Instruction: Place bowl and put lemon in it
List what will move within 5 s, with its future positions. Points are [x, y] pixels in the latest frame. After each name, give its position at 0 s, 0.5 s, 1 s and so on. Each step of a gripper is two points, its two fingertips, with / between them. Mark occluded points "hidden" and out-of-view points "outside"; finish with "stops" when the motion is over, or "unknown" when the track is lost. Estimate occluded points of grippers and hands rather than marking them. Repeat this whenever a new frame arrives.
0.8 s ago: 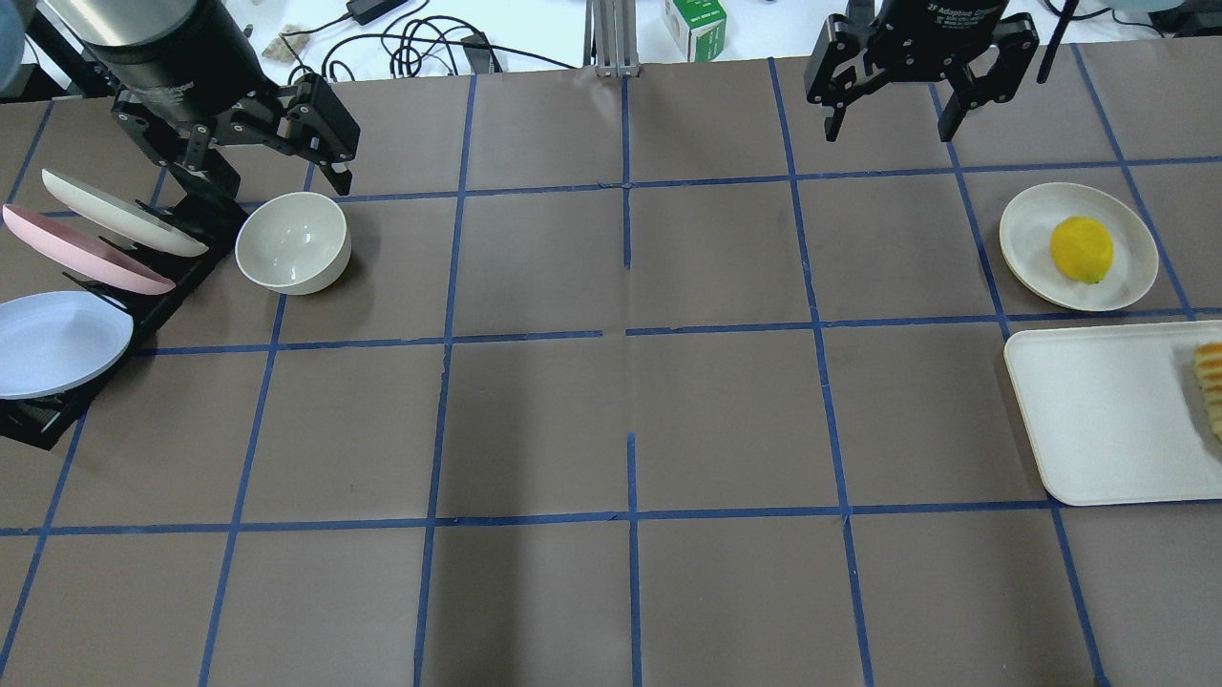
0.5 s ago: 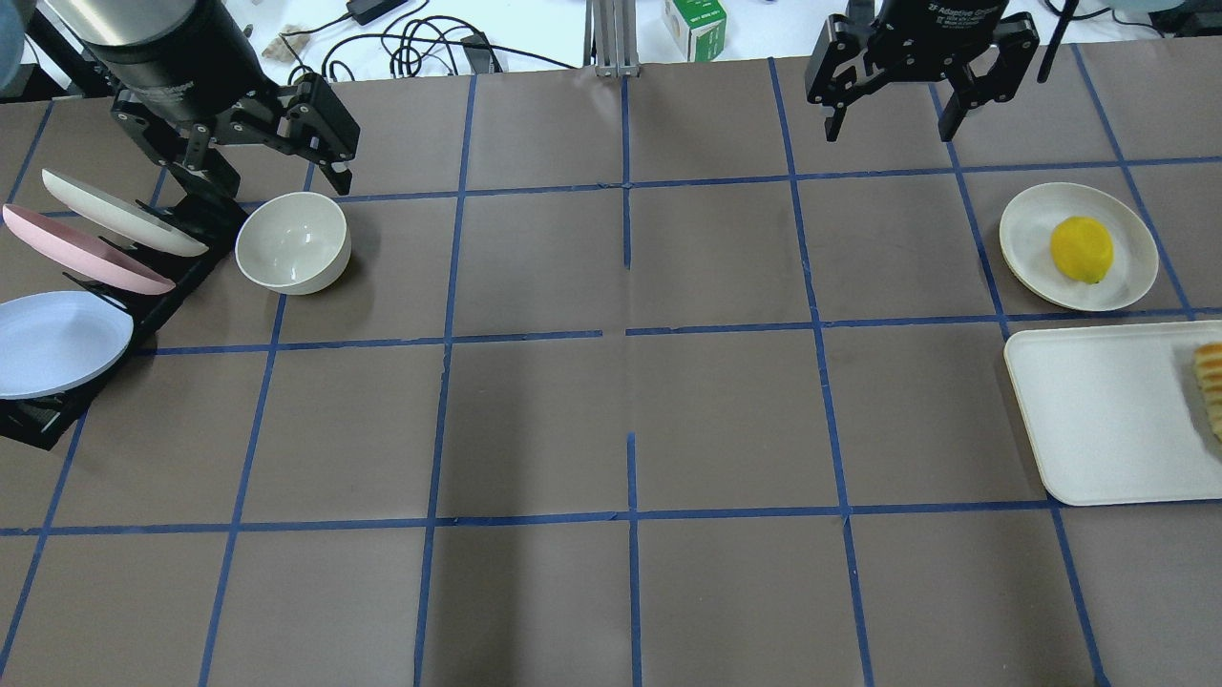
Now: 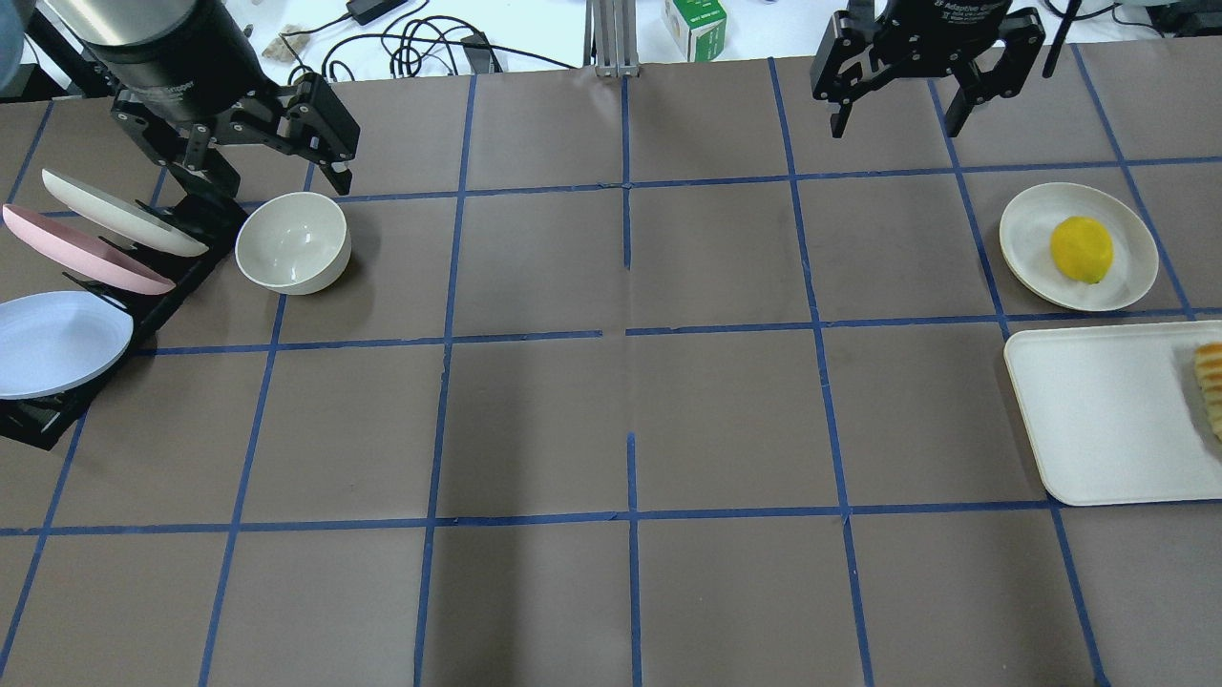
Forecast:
white bowl: [292, 242] [292, 242] [292, 242] [292, 242] [292, 242] [292, 242] [296, 242] [303, 228] [385, 212] [505, 223] [577, 254]
yellow lemon: [1081, 248] [1081, 248] [1081, 248] [1081, 248] [1081, 248] [1081, 248] [1081, 248] [1083, 248] [1095, 234] [1079, 207] [1016, 193]
robot's left gripper: [242, 190]/[344, 186] [236, 195]/[337, 192] [160, 215]/[243, 213] [194, 217]/[263, 216] [204, 230]/[267, 227] [224, 247]/[281, 245] [255, 252]/[269, 252] [256, 237]/[256, 237] [328, 216]/[328, 216] [460, 237]/[460, 237] [536, 271]/[536, 271]
robot's right gripper: [839, 130]/[943, 130] [888, 92]/[990, 96] [969, 107]/[1063, 113] [1028, 154]/[1108, 150] [1038, 212]/[1107, 200] [1050, 235]/[1115, 220] [1045, 246]/[1108, 231] [1051, 252]/[1093, 242] [1062, 240]/[1104, 230] [1045, 206]/[1093, 196] [982, 191]/[1033, 183]

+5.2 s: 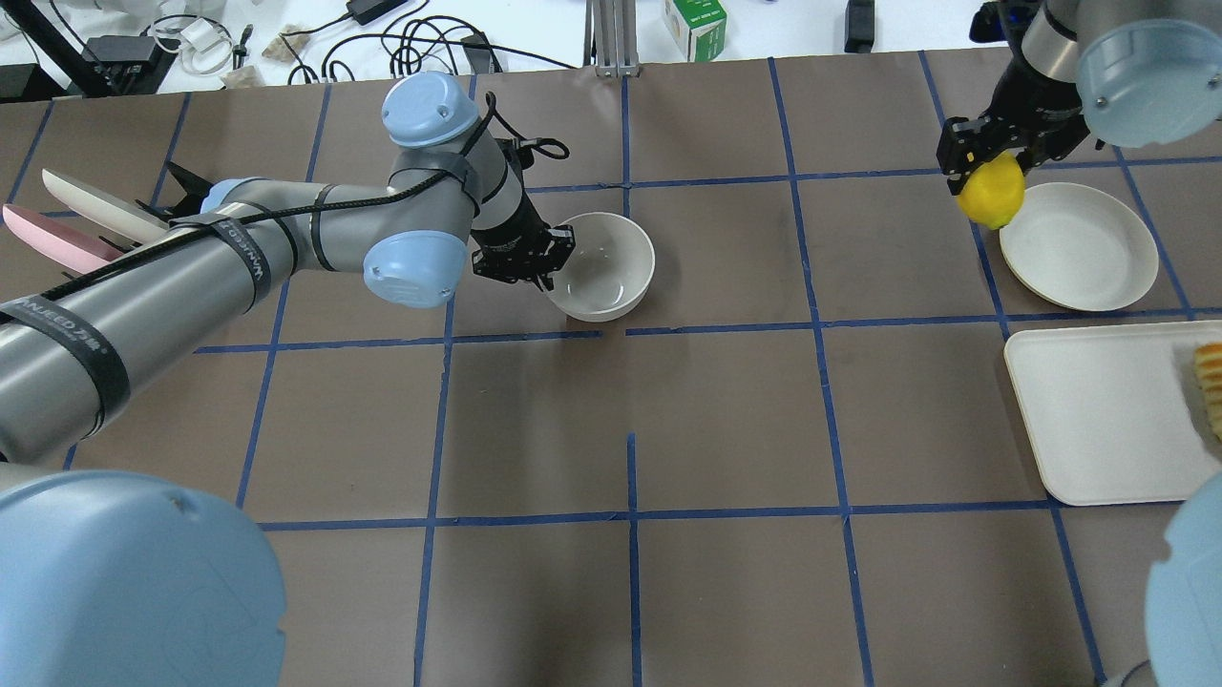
white bowl: [598, 265] [620, 285] stops
yellow lemon: [991, 191] [888, 193] [821, 203] [719, 234] [642, 269] [631, 278] [620, 287] [611, 295] [618, 295] stops
robot's left gripper: [549, 283]/[549, 283] [565, 303]/[578, 299] [481, 268]/[542, 249] [343, 235]/[424, 226] [271, 215]/[364, 211] [264, 211]/[359, 206] stops
robot's right gripper: [952, 189]/[1004, 183] [853, 189]/[907, 187] [789, 196]/[843, 199] [685, 227]/[736, 234] [616, 262]/[664, 269] [588, 279]/[634, 283] [590, 279]/[635, 282] [584, 279]/[643, 283] [587, 253]/[659, 259] [707, 183]/[794, 188] [809, 157]/[907, 158]

